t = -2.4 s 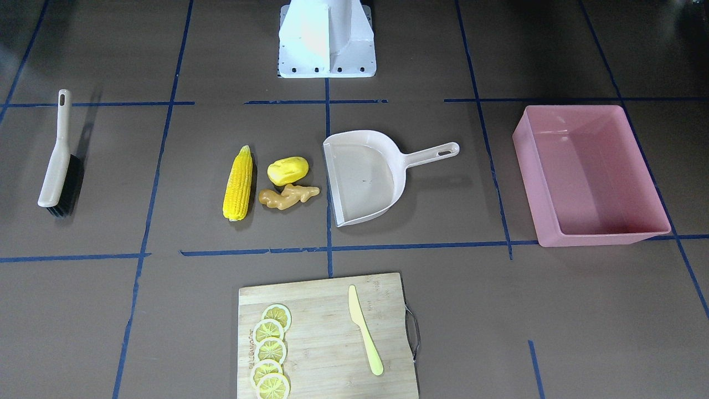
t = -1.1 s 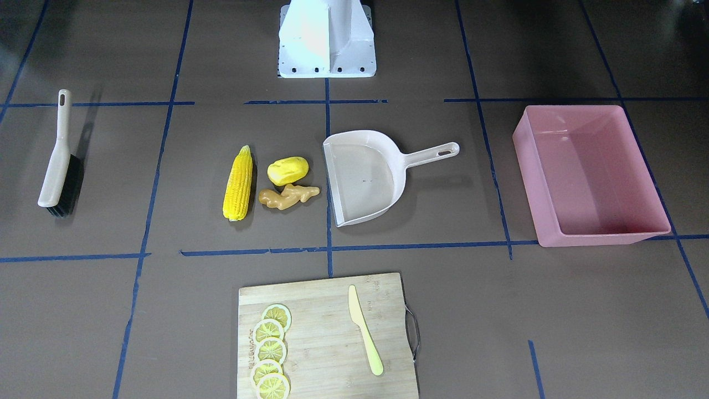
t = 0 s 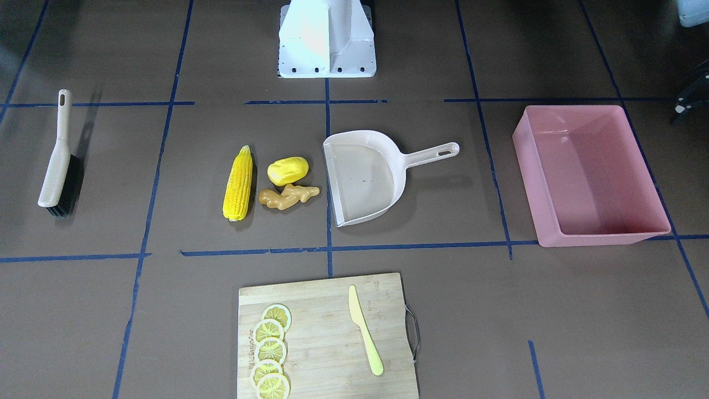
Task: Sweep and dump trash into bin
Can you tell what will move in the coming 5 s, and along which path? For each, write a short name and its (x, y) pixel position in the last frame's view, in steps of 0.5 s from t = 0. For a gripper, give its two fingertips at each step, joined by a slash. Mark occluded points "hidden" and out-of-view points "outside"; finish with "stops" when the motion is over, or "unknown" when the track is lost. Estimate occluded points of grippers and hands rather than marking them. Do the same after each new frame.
robot's left gripper: outside/(678, 125) (633, 155)/(592, 125) (548, 158)/(517, 120) (515, 156)/(491, 117) (495, 159)/(473, 120) (493, 161)/(471, 122) (492, 161)/(471, 122) (492, 161)/(471, 122) (487, 160)/(467, 122) (467, 159)/(453, 123) (445, 161)/(434, 125)
robot's right gripper: outside outside outside outside (56, 142)/(17, 138) (82, 130)/(42, 127) (86, 129)/(49, 126) (79, 133)/(63, 131) (78, 127)/(68, 126) (83, 124)/(72, 124) (98, 128)/(87, 128)

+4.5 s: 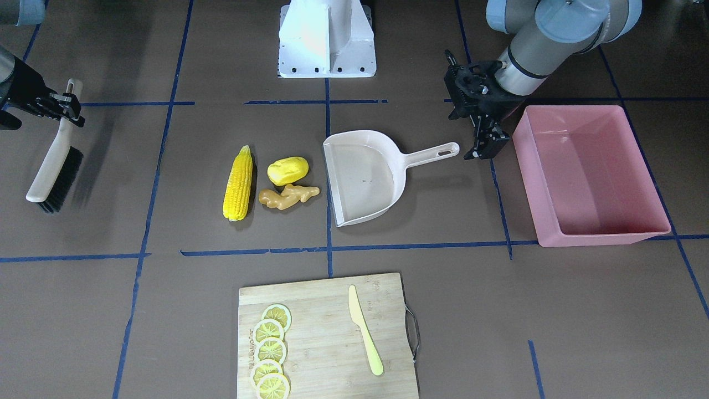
white hand brush with black bristles: (58, 162) (68, 165) (79, 167) (81, 168) (81, 168) (81, 168) (81, 168) (82, 168) (99, 165) (138, 161) (173, 158)
robot's left gripper: (467, 159)/(453, 123) (445, 161)/(435, 125) (432, 170)/(425, 135) (427, 172)/(421, 138) (427, 176)/(422, 143) (427, 180)/(422, 150) (428, 177)/(424, 157) (426, 172)/(424, 160) stops
robot's right gripper: (82, 124)/(72, 123) (98, 128)/(87, 128) (103, 129)/(92, 128) (106, 129)/(95, 129) (106, 129)/(95, 129) (106, 129)/(95, 129) (106, 129)/(95, 129) (106, 129)/(95, 129) (113, 128)/(102, 128) (154, 126)/(142, 126) (188, 117)/(176, 117)

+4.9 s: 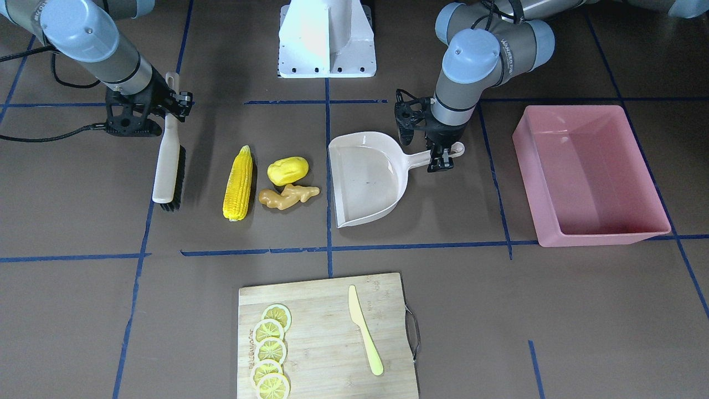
white hand brush with black bristles: (170, 157) (189, 161) (208, 164) (231, 165) (258, 161) (285, 159) (312, 157) (326, 158) (337, 160) (344, 160) (346, 159)
yellow corn cob: (238, 185) (239, 185) (240, 185) (253, 183) (279, 180) (303, 178) (324, 176) (334, 178) (342, 180) stops
small yellow potato: (288, 170) (288, 170) (288, 170) (296, 168) (313, 165) (328, 160) (342, 155) (349, 154) (354, 155) stops
ginger root: (288, 197) (288, 197) (288, 197) (299, 194) (321, 188) (341, 183) (357, 178) (367, 177) (374, 176) stops
robot's right gripper: (184, 118)/(172, 118) (203, 114)/(191, 114) (217, 125)/(206, 125) (238, 130)/(227, 130) (261, 124)/(250, 124) (291, 120)/(280, 120) (315, 118)/(304, 119) (326, 118)/(316, 119) (340, 123)/(329, 125) (348, 123)/(337, 125) (349, 122)/(339, 124)

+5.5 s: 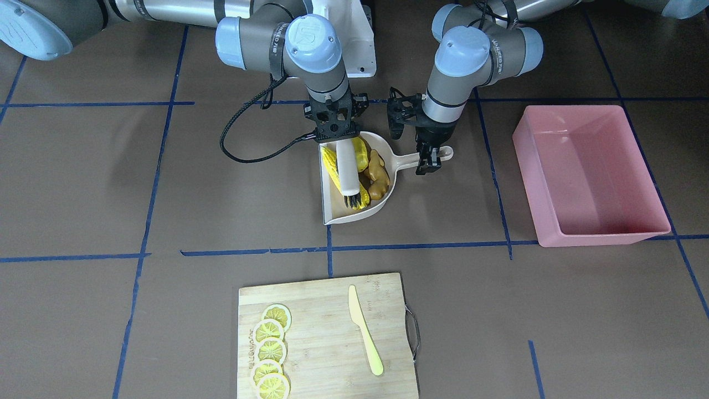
white hand brush with black bristles: (348, 157) (344, 157) (339, 156) (335, 155) (313, 155) (289, 160) (265, 166) (253, 169) (245, 170) (236, 171) (189, 172)
beige dustpan: (362, 175) (360, 173) (359, 172) (357, 170) (352, 165) (348, 159) (345, 153) (342, 150) (338, 147) (334, 145) (340, 151)
yellow corn cob: (346, 178) (344, 177) (343, 176) (341, 175) (339, 172) (330, 168) (321, 164) (318, 160) (316, 156) (314, 152) (323, 158)
small yellow potato: (357, 153) (355, 151) (353, 149) (351, 148) (347, 143) (343, 137) (340, 130) (336, 126) (332, 123) (329, 120) (334, 125)
ginger root: (377, 175) (374, 174) (372, 172) (370, 171) (366, 167) (363, 160) (361, 152) (357, 149) (354, 147) (350, 146) (357, 152)
robot's left gripper: (420, 176)/(418, 165) (419, 176)/(418, 165) (420, 176)/(419, 165) (415, 172)/(413, 161) (409, 171)/(407, 160) (404, 163)/(402, 151) (397, 154)/(395, 142) (399, 152)/(397, 140) (397, 152)/(395, 139) (389, 151)/(388, 138) (389, 151)/(387, 139)
robot's right gripper: (349, 121)/(339, 123) (350, 118)/(340, 120) (354, 111)/(343, 113) (344, 106)/(332, 109) (323, 110)/(312, 112) (294, 116)/(282, 118) (277, 123)/(265, 125) (272, 126)/(260, 127) (269, 128)/(257, 130) (260, 129)/(248, 131) (220, 131)/(208, 132)

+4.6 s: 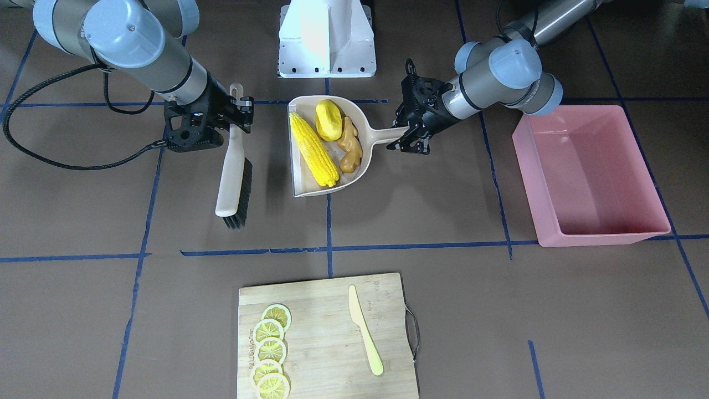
white hand brush with black bristles: (234, 172) (173, 173) (111, 174) (67, 173) (46, 169) (51, 165) (62, 162) stops
beige dustpan: (333, 144) (343, 154) (376, 154) (424, 145) (474, 132) (497, 129) (515, 128) (556, 125) (597, 121) (637, 117) (660, 118)
yellow corn cob: (314, 151) (326, 161) (361, 163) (412, 155) (463, 142) (487, 140) (506, 141) (549, 138) (592, 135) (634, 133) (656, 134)
small yellow potato: (328, 120) (337, 128) (368, 127) (414, 116) (461, 103) (482, 100) (499, 100) (536, 98) (574, 96) (611, 94) (634, 100)
ginger root: (349, 145) (360, 155) (394, 153) (443, 142) (493, 128) (516, 125) (534, 125) (573, 121) (612, 116) (651, 112) (673, 112)
robot's left gripper: (388, 150)/(386, 138) (394, 155)/(391, 142) (434, 158)/(429, 144) (491, 130)/(484, 116) (541, 113)/(532, 99) (565, 109)/(554, 96) (573, 108)/(562, 95) (578, 107)/(567, 94) (618, 94)/(605, 82) (674, 76)/(659, 67) (690, 68)/(675, 60)
robot's right gripper: (251, 129)/(240, 131) (203, 130)/(191, 131) (130, 133)/(118, 134) (94, 134)/(81, 134) (69, 131)/(56, 130) (66, 128)/(54, 127) (77, 124)/(63, 124) (88, 122)/(53, 121) (60, 122)/(16, 119) (42, 123)/outside (32, 124)/outside

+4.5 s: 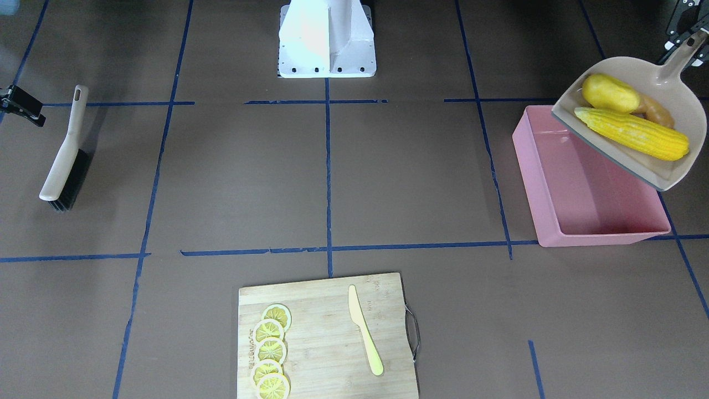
beige dustpan: (637, 117) (659, 118) (682, 119) (696, 122) (702, 128) (707, 135) (707, 140) (707, 137) (707, 133) (697, 128) (686, 122)
yellow corn cob: (634, 133) (656, 134) (678, 136) (688, 139) (685, 145) (681, 152) (670, 161) (641, 178) (612, 194) stops
small yellow potato: (610, 94) (634, 100) (657, 106) (671, 112) (676, 119) (677, 126) (662, 136) (615, 167) (568, 198) (562, 203) (562, 203)
ginger root: (650, 112) (673, 112) (695, 113) (707, 113) hidden hidden (697, 132) (641, 162) (585, 193) (578, 197) (578, 197)
robot's left gripper: (673, 76)/(658, 67) (690, 68)/(675, 60) outside/(698, 69) outside outside outside outside outside outside outside outside
robot's right gripper: (42, 123)/outside (33, 124)/outside (31, 124)/outside (30, 124)/outside (29, 124)/outside (25, 124)/outside (3, 126)/outside outside outside outside outside

